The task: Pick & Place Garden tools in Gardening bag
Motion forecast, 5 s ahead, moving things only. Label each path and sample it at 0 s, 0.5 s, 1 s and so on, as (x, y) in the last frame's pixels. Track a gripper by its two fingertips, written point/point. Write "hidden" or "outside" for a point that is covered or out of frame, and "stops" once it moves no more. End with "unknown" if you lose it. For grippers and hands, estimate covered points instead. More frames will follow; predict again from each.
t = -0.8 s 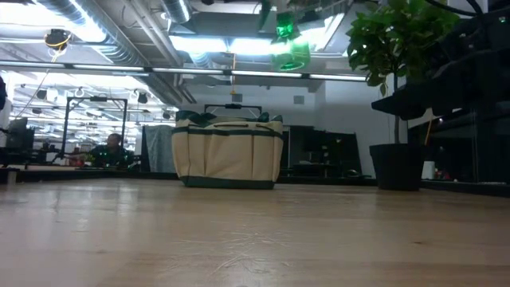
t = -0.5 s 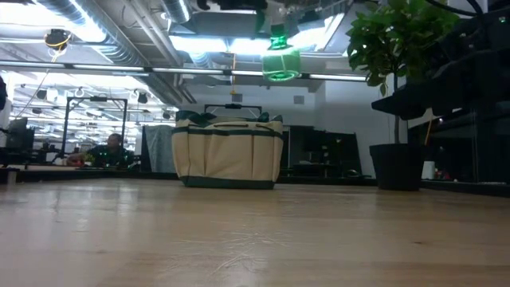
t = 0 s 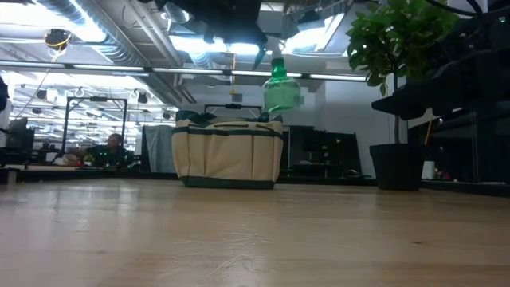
green spray bottle: (280, 74) (277, 68) (239, 45) (232, 57) (225, 68) (221, 78) (226, 82) (231, 86) (224, 98) (210, 113) (209, 130)
beige and green gardening bag: (228, 151) (228, 151) (228, 151) (228, 151) (228, 151) (228, 152) (228, 152) (228, 152) (222, 153) (212, 153) (207, 153)
robot's left gripper: (264, 40)/(267, 39) (261, 35)/(263, 34) (222, 6)/(224, 4) (196, 10)/(199, 9) (207, 31)/(209, 30) (214, 32)/(214, 31) (211, 34)/(212, 34) (220, 56)/(219, 58) (225, 58)/(224, 59) (212, 71)/(212, 71) (200, 93)/(201, 91)

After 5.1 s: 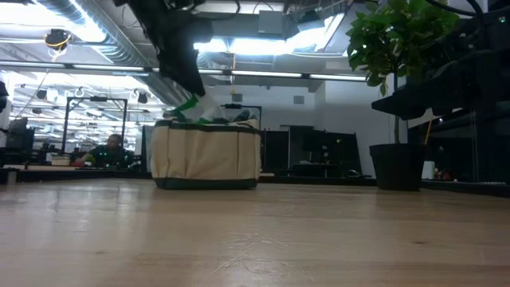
green spray bottle: (209, 134) (221, 132) stops
beige and green gardening bag: (206, 153) (221, 154) stops
robot's left gripper: (200, 97)/(201, 95) (219, 95)/(220, 92) (213, 51)/(216, 44) (213, 43)/(215, 36) (196, 45)/(194, 38) (173, 51)/(170, 43) stops

